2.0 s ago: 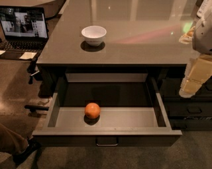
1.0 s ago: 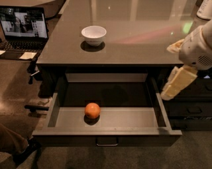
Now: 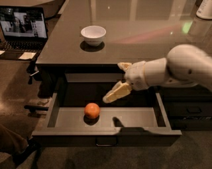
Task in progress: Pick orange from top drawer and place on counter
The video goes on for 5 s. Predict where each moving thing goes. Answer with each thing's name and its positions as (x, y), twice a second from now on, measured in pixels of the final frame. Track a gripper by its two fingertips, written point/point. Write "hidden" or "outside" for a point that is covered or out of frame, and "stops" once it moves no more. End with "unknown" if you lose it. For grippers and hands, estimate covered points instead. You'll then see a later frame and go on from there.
orange: (92, 111) (92, 111) (92, 111) (92, 111) (92, 111) (92, 111) (91, 111) (90, 110) (89, 110) (92, 104) (95, 94)
robot gripper: (104, 101)/(118, 65) (92, 102)/(106, 67) (80, 103)/(94, 69) (81, 107)/(94, 74) (81, 117)/(94, 85) (81, 124)/(93, 94) (82, 126)/(94, 100) (83, 125)/(93, 101) (84, 120)/(90, 104) (86, 114)/(93, 98) (89, 105)/(97, 88)

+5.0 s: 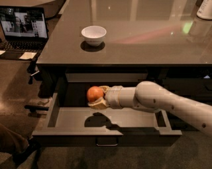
orange: (95, 94) (98, 78) (100, 70) (100, 68) (102, 66) (104, 60) (111, 51) (111, 49) (112, 48) (113, 45) (116, 44)
robot gripper: (89, 105)/(97, 88) (91, 88)/(100, 72) (92, 81)/(102, 65) (93, 79)/(103, 62) (94, 77)/(104, 60) (96, 70)/(107, 55) (103, 61)/(114, 47) (103, 59)/(114, 46) (103, 57)/(116, 45) (103, 52)/(117, 43) (106, 51)/(120, 42)

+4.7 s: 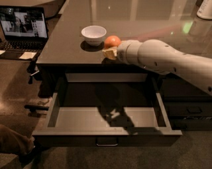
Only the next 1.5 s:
orange: (113, 44) (117, 43) (116, 43) (113, 43)
robot gripper: (103, 51)/(117, 42) (107, 50)/(122, 41) (107, 52)/(124, 41) (105, 54)/(126, 40)

